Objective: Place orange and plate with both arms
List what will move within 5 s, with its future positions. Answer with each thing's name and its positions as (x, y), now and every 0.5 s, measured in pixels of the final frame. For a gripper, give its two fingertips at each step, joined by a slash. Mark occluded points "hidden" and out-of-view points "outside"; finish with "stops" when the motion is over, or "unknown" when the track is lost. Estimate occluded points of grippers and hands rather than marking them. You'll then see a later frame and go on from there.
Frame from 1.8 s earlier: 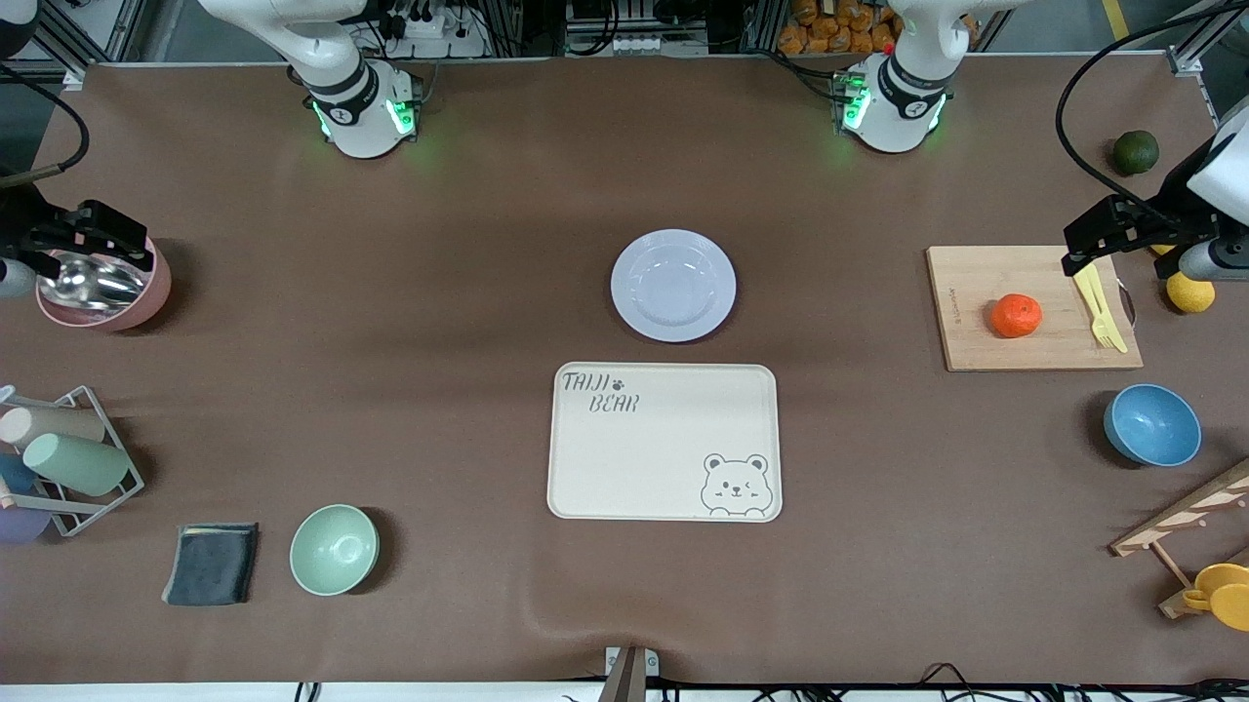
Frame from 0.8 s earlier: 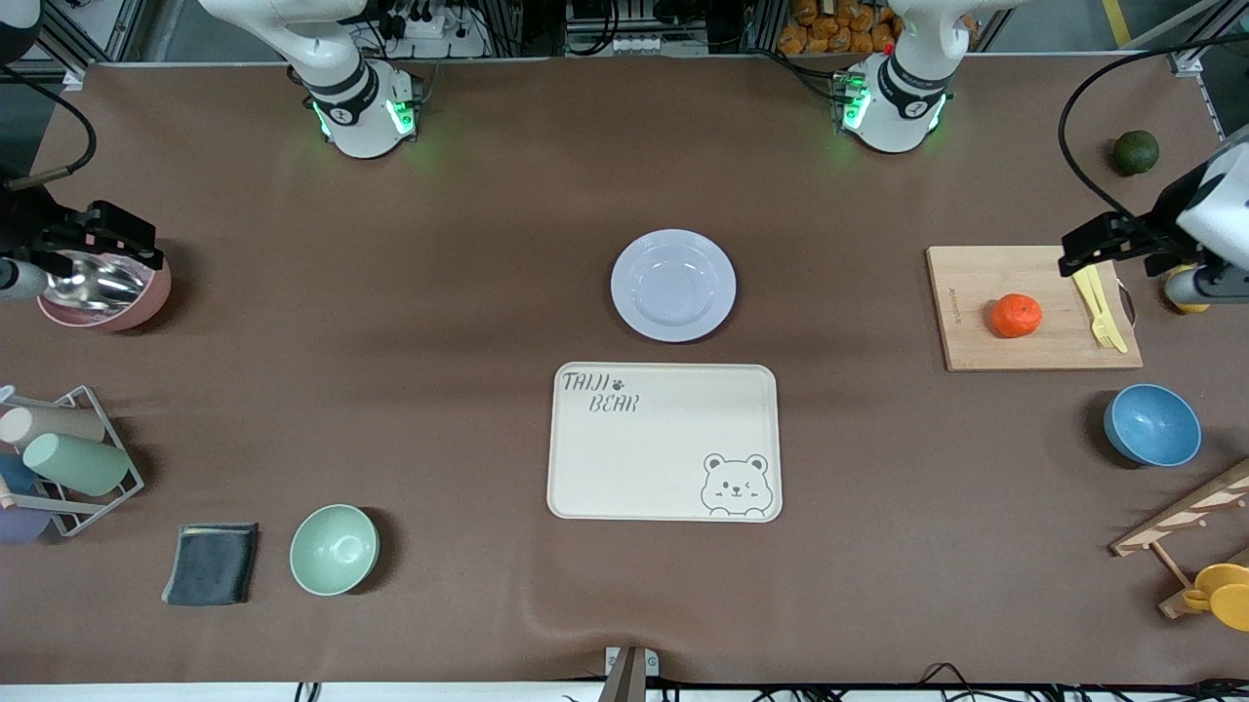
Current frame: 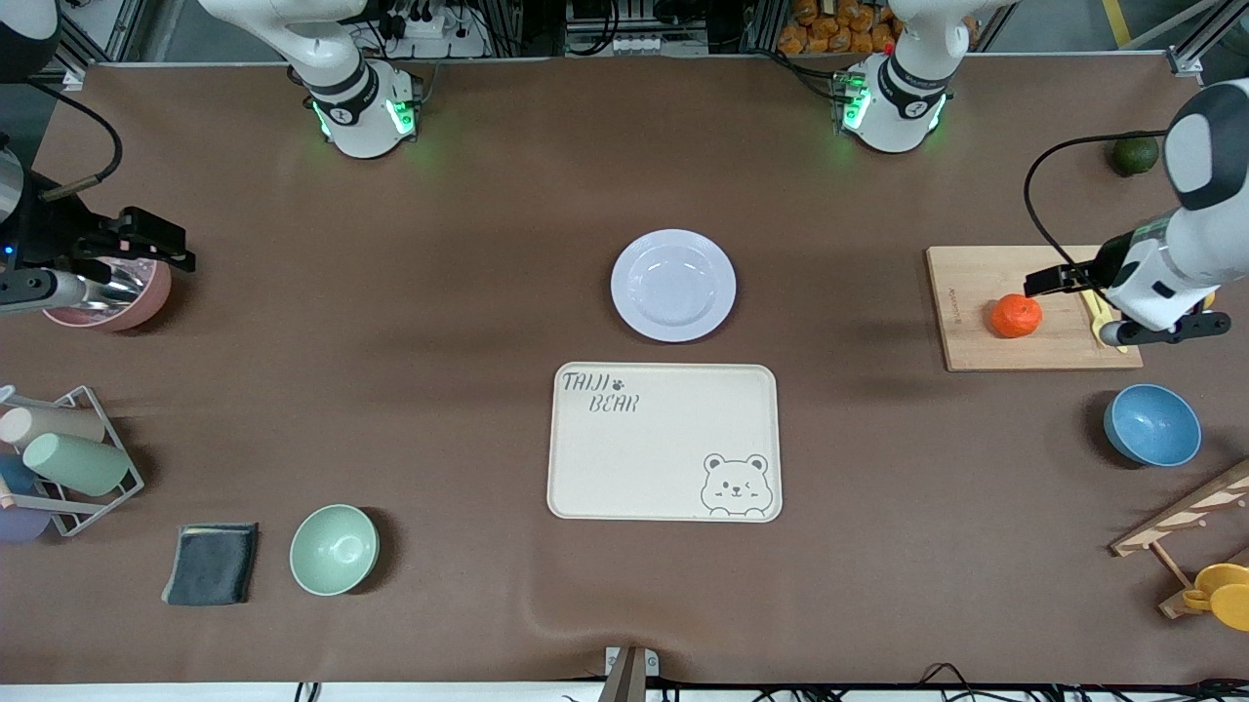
orange: (1015, 316) (1015, 316) (1015, 316) (1014, 316) (1013, 316) (1012, 316) (1005, 319) (982, 330) (959, 340) hidden hidden
robot's left gripper: (1030, 291)/(1091, 283) (1006, 295)/(1063, 287) (1012, 311)/(1064, 305) (1001, 319)/(1051, 313) (992, 321)/(1040, 316) (991, 321)/(1040, 318) (992, 318)/(1029, 315) (992, 323)/(1031, 323) (960, 344)/(1004, 342) (825, 335)/(869, 327) (708, 314)/(747, 302)
robot's right gripper: (113, 275)/(190, 264) (149, 283)/(219, 270) (206, 289)/(260, 279) (254, 302)/(293, 297) (318, 306)/(346, 306) (360, 309)/(383, 310) (393, 311)/(417, 309) (432, 312)/(453, 307) (468, 312)/(489, 303) (515, 305)/(537, 291) (540, 303)/(563, 285)

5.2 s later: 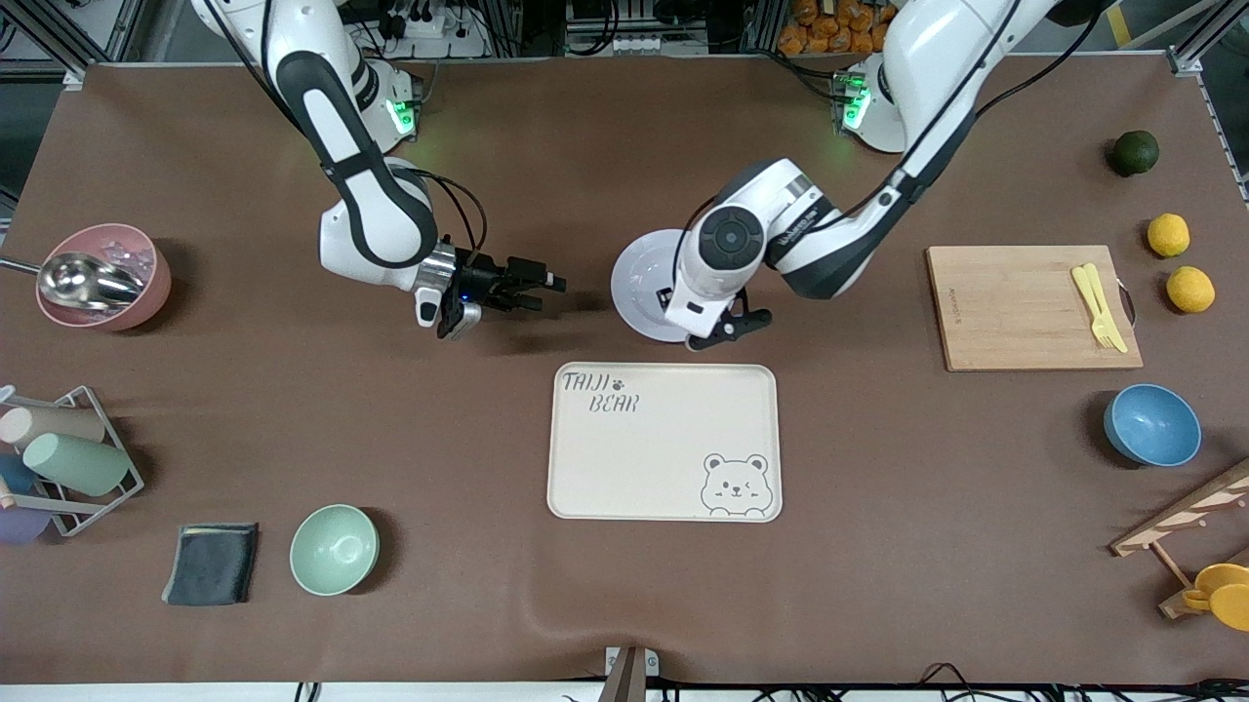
orange: hidden hidden hidden (677, 293) (677, 293) (677, 293) (679, 293) (693, 298) (712, 306) (704, 373) (685, 434)
white round plate: (673, 285) (673, 285) (673, 285) (673, 285) (673, 285) (673, 285) (674, 285) (683, 287) (702, 292) (698, 358) (679, 419)
robot's left gripper: (678, 302)/(715, 289) (663, 288)/(697, 274) (662, 297)/(695, 284) (659, 332)/(703, 310) (740, 391)/(790, 364) (875, 393)/(936, 361) (986, 387)/(1052, 362) (1077, 312)/(1152, 298) (1089, 289)/(1167, 280) (1092, 263)/(1171, 255) (1070, 261)/(1150, 255)
robot's right gripper: (543, 304)/(565, 287) (553, 299)/(575, 282) (568, 293)/(590, 275) (574, 289)/(596, 272) (592, 280)/(612, 263) (615, 281)/(635, 266) (631, 284)/(644, 275) (642, 284)/(643, 283) (659, 285)/(660, 284) (656, 336)/(658, 335) (634, 402)/(635, 402)

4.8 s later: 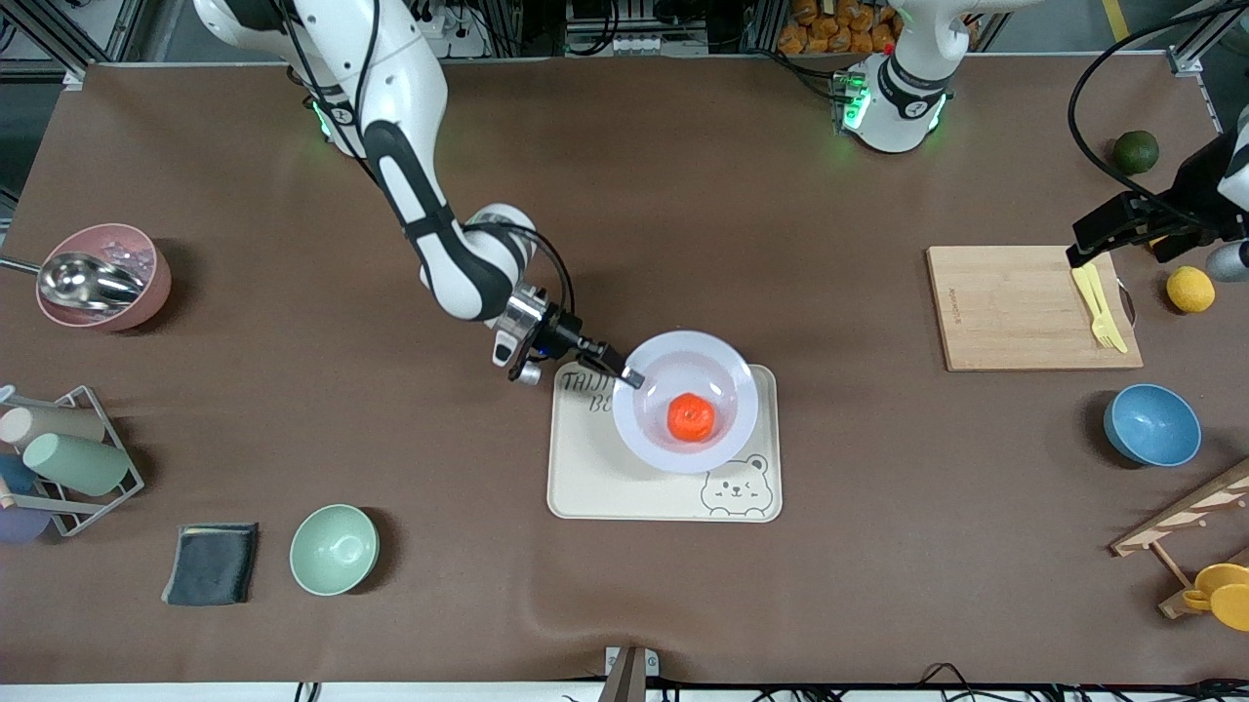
orange: (691, 417) (679, 452) stops
white round plate: (685, 402) (673, 437) stops
robot's right gripper: (643, 381)/(644, 381) (631, 418)/(633, 418) (631, 420)/(632, 421) (621, 419)/(632, 422) (617, 412)/(634, 420) (608, 413)/(628, 423) (583, 406)/(606, 418) (512, 396)/(544, 411) (435, 381)/(466, 400) (335, 371)/(366, 386) (253, 347)/(289, 355)

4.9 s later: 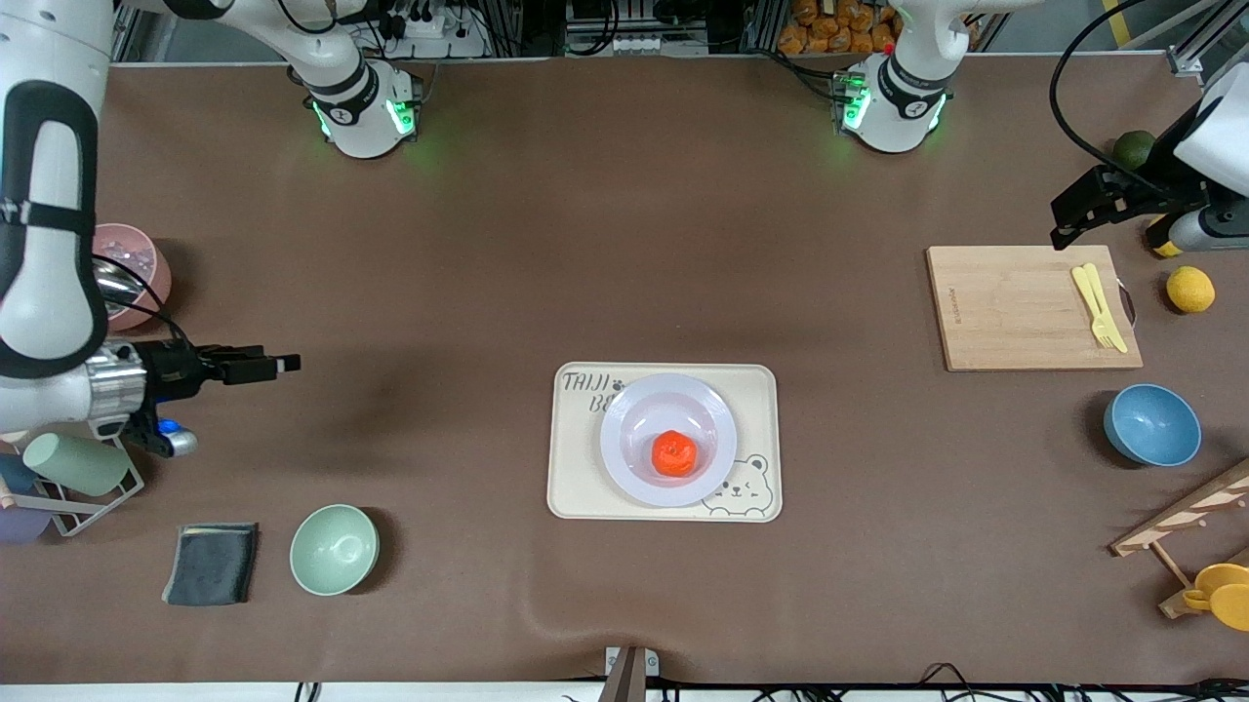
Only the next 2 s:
robot's right gripper: (262, 351)/(296, 360) (208, 322)/(255, 324) (123, 275)/(186, 275) (79, 244)/(155, 243) (78, 237)/(156, 236)

